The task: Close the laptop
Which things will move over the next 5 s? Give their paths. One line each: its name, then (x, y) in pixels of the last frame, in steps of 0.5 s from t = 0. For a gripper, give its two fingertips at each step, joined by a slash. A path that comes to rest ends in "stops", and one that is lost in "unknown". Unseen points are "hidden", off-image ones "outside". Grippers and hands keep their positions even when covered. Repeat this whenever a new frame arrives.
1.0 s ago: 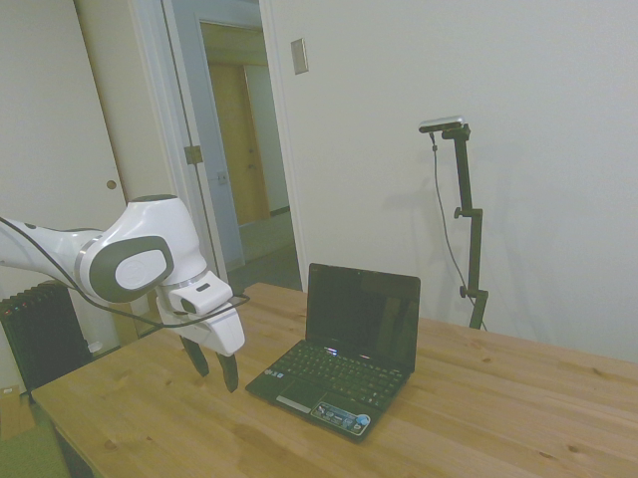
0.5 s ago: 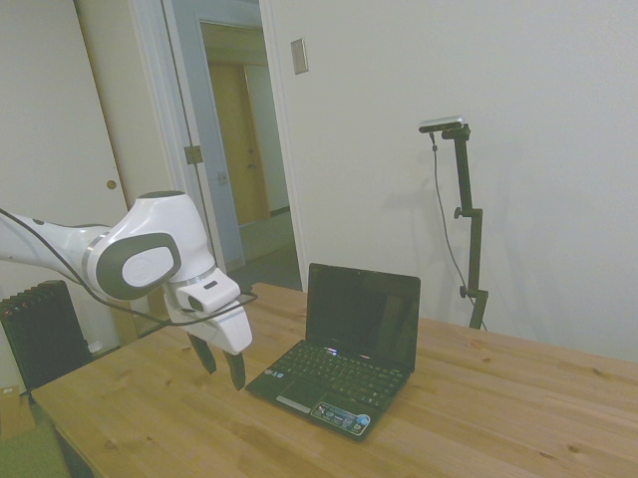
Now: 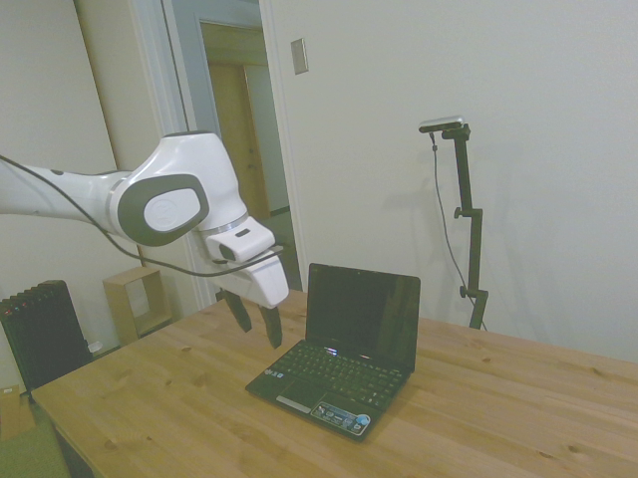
gripper: (286, 337)/(260, 322) (340, 301)/(311, 289) (391, 259)/(359, 255) (416, 246)/(384, 246) (404, 245)/(374, 242) (380, 258)/(353, 252) (380, 264)/(353, 259) (381, 268)/(359, 264) (379, 271)/(371, 270) (373, 274)/(373, 274) (360, 277)/(360, 277)

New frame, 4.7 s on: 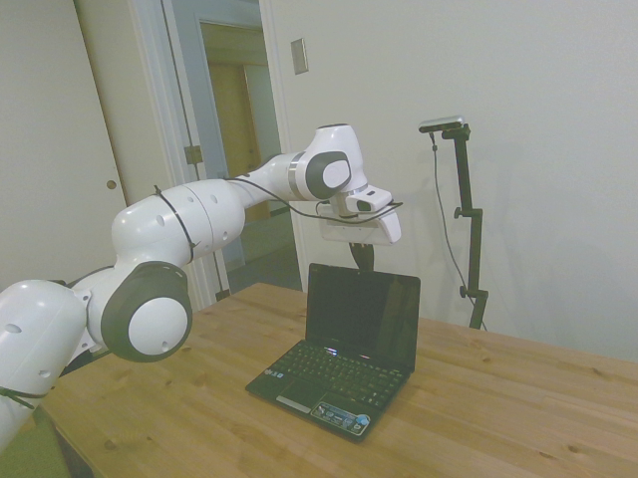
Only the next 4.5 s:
black laptop: (342, 354) (342, 354) (341, 354) (338, 357) (336, 360) (333, 369) (331, 379) (330, 383) stops
gripper: (369, 276)/(369, 276) (358, 276)/(358, 276) (359, 277)/(359, 277) (343, 279)/(343, 279) (322, 291)/(322, 291) (306, 321)/(306, 321) (298, 375)/(298, 375) (295, 369)/(295, 369) (312, 354)/(312, 354) (329, 370)/(329, 370)

